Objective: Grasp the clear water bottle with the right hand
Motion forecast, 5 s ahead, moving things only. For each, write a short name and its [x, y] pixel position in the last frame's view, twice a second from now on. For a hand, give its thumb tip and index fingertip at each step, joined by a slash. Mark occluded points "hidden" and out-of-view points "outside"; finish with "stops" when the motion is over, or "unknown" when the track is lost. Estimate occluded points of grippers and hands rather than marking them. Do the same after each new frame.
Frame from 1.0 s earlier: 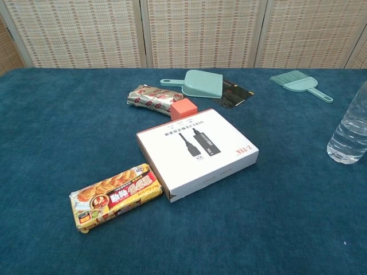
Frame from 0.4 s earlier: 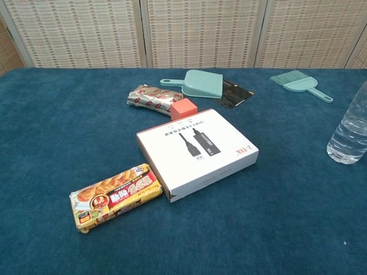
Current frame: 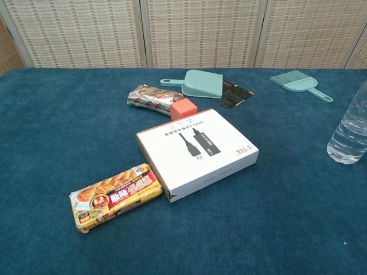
clear water bottle: [356, 125] [356, 125] [354, 121] [363, 105] [358, 89] [349, 79] hidden [361, 102] [353, 95] [351, 85] [360, 99]
black right hand: outside outside [346, 123]/[342, 81] [361, 93]/[364, 68] [359, 70]/[363, 49] [360, 49]/[365, 40] outside [352, 103]/[352, 82] [344, 90]/[344, 71] [340, 81]/[341, 62] [350, 94]/[352, 76]

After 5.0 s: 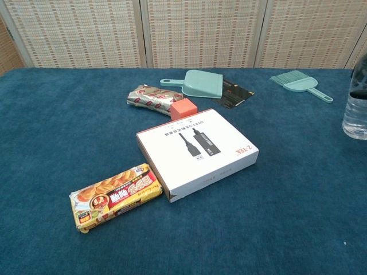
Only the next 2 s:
clear water bottle: [360, 99] [354, 61] [362, 115] [360, 125] [359, 127]
black right hand: [350, 94]/[352, 76] [342, 55]/[343, 33] [365, 95]/[366, 74] [361, 111]/[357, 89] outside

